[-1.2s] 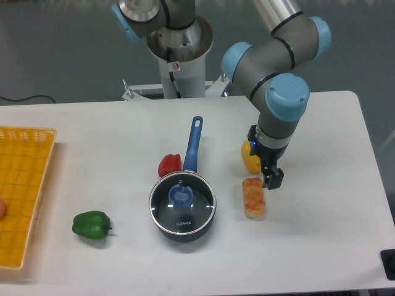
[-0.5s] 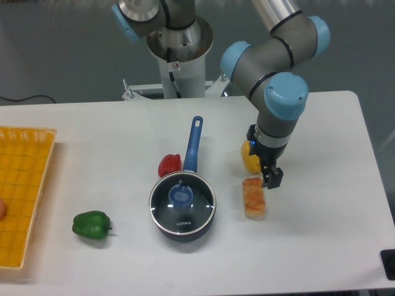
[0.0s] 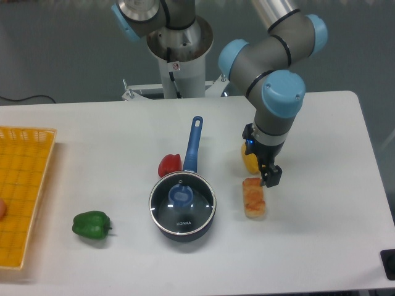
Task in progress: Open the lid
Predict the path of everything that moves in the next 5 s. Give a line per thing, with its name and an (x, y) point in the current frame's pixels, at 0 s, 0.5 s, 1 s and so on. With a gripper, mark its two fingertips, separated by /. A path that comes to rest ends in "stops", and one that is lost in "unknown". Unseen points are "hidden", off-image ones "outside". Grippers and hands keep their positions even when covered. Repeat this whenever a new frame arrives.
gripper: (262, 183)/(248, 154) (255, 182)/(236, 155) (231, 187)/(203, 166) (217, 184)/(185, 170) (203, 194)/(170, 186) (198, 201)/(165, 192) (198, 202)/(165, 193) (197, 203)/(164, 194) (195, 203)/(166, 195) (193, 202)/(169, 196) (191, 203)/(171, 197)

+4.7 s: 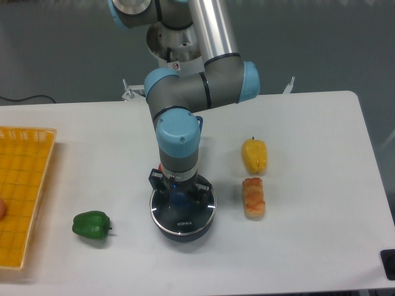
glass pot lid with blue knob: (183, 203) (184, 205) (186, 202) (198, 197) (221, 189) (247, 186) (271, 191) (288, 190) (298, 188) (301, 191) (301, 191)
gripper: (192, 202)/(170, 196) (192, 204)/(171, 198) (193, 201)/(173, 191) (199, 200)/(184, 185) (220, 188)/(208, 170) (251, 186)/(240, 168) (275, 193)/(263, 175) (291, 193)/(278, 175) (302, 191)/(291, 174) (306, 195)/(295, 177) (306, 194)/(295, 177)

